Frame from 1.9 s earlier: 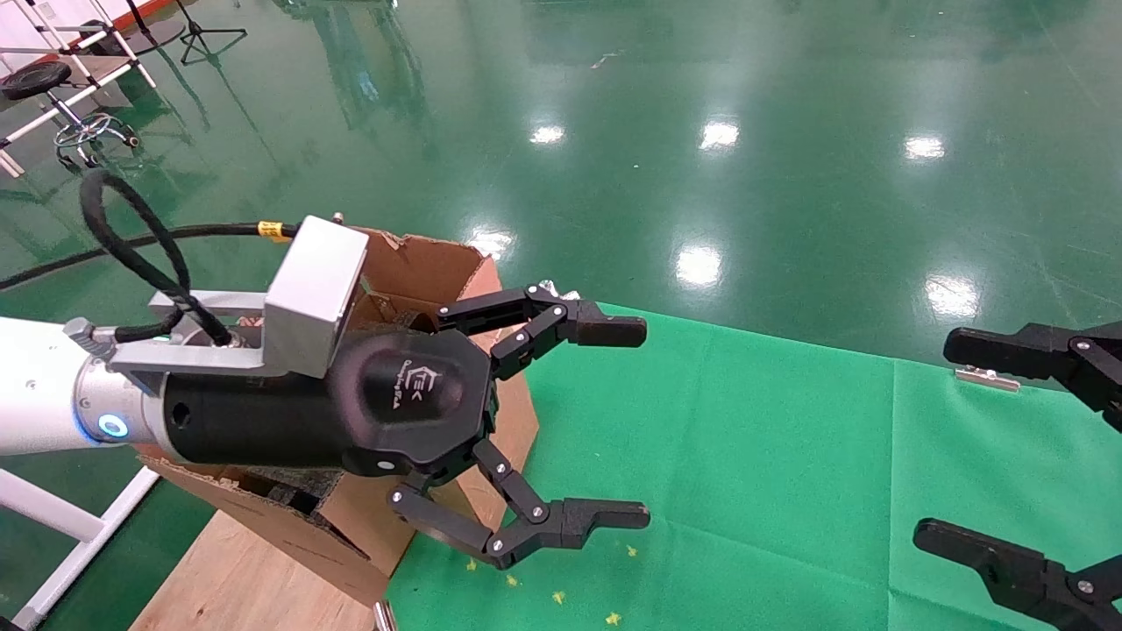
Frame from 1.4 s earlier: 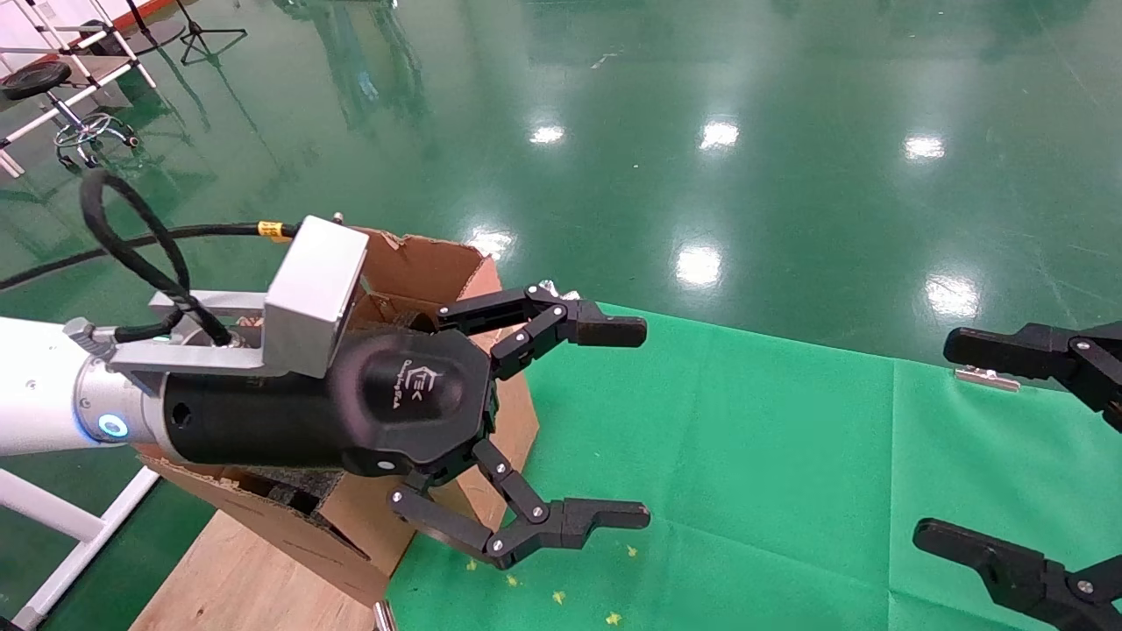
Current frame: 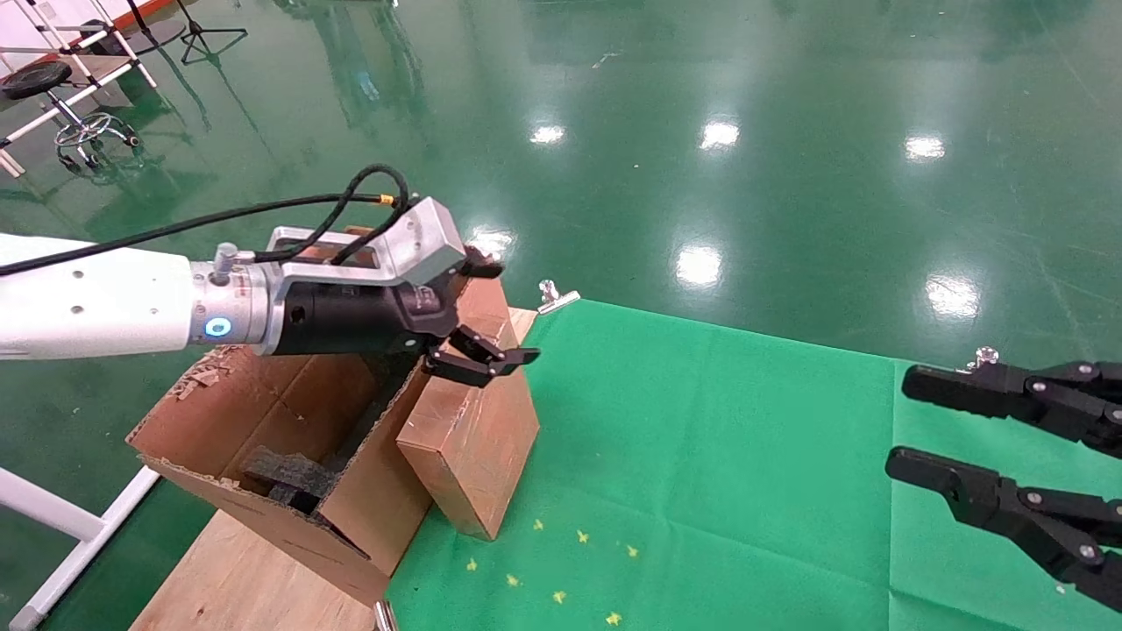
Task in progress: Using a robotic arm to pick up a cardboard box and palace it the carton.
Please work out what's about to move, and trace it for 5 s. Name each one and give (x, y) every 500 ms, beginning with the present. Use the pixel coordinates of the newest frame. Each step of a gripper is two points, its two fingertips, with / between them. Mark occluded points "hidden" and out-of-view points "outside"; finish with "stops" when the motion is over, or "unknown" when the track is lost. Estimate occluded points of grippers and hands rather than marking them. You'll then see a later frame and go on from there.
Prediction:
small brown cardboard box: (468, 422) (468, 422) (468, 422) (468, 422) (471, 422) (470, 357) (358, 200) (285, 267) (280, 318) (288, 351) (296, 376)
robot's left gripper: (522, 362)/(500, 292) (491, 383)/(452, 337) (495, 409)/(454, 365) (493, 412)/(454, 369) (493, 405)/(461, 370) (480, 332)/(464, 314) (346, 162)/(333, 148) (274, 240)/(262, 228) (271, 300)/(260, 292) (269, 318)/(257, 313) (292, 357)/(281, 351)
robot's right gripper: (1063, 538)/(1081, 435) (1055, 496)/(1061, 465) (1056, 484)/(1058, 475) (1056, 488)/(1060, 471) (1058, 518)/(1071, 447) (1079, 571)/(1104, 418) (1099, 601)/outside stops

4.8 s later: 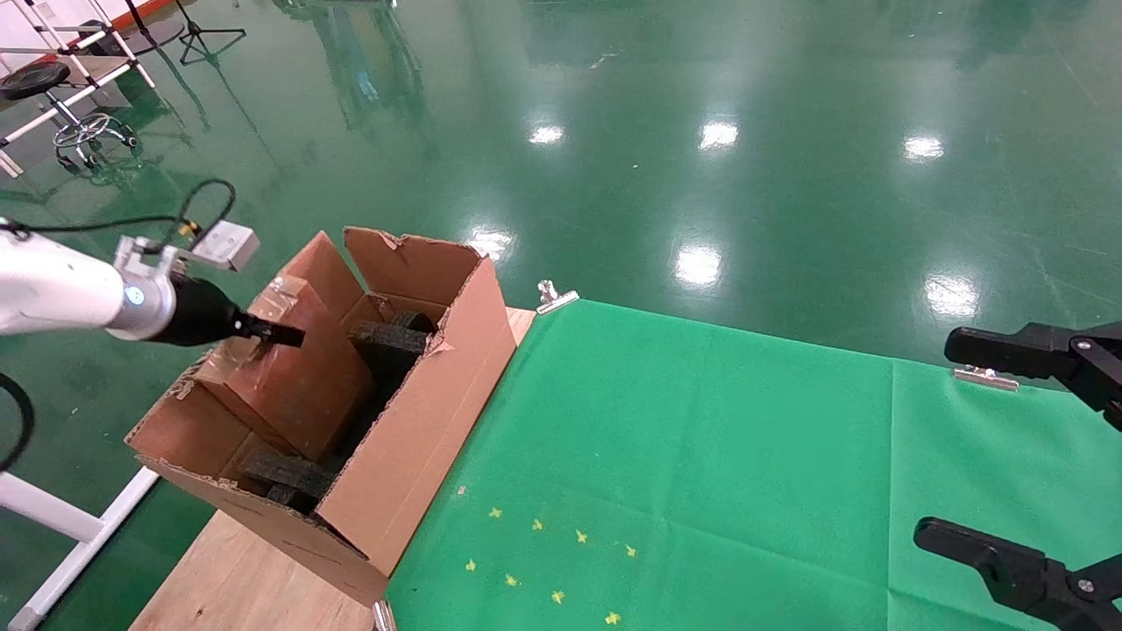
small brown cardboard box: (293, 370) (302, 384) (310, 399) (315, 402) (331, 409) (349, 431) stops
robot's left gripper: (284, 336)/(272, 331) (308, 387)/(298, 381) (328, 397)/(318, 392) (323, 386)/(307, 376) (335, 329)/(303, 310) (357, 285)/(315, 255) (417, 283)/(377, 246) (494, 294)/(462, 246) (564, 340)/(541, 267) (612, 465)/(611, 335) (615, 558)/(629, 386)

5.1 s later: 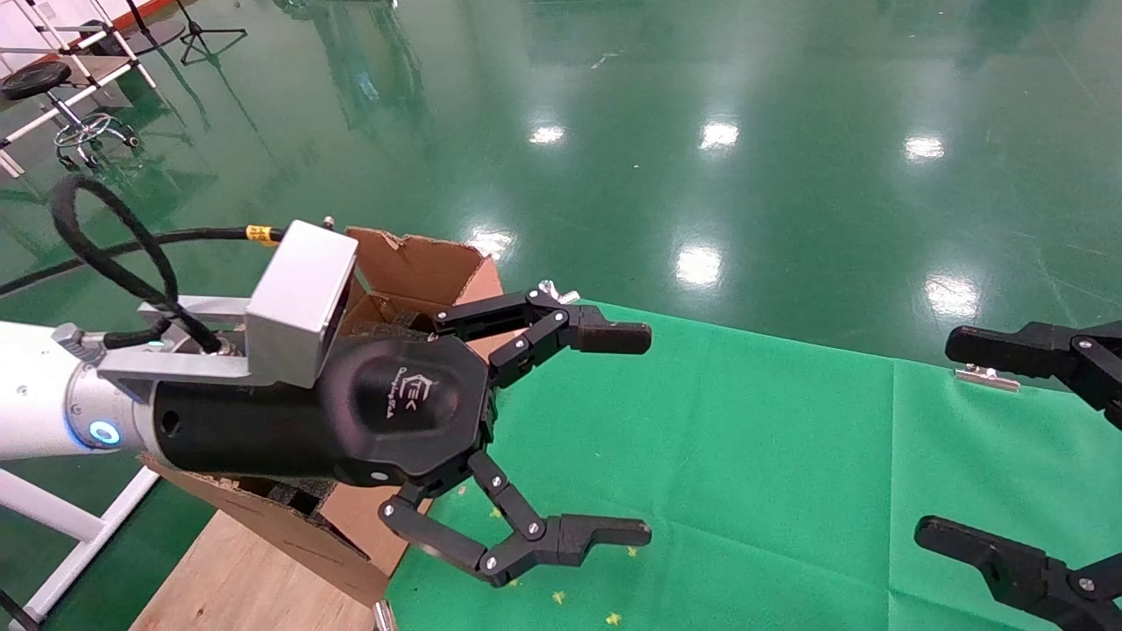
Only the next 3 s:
robot's left gripper: (615, 552)/(628, 382) (615, 533)/(625, 372) stops

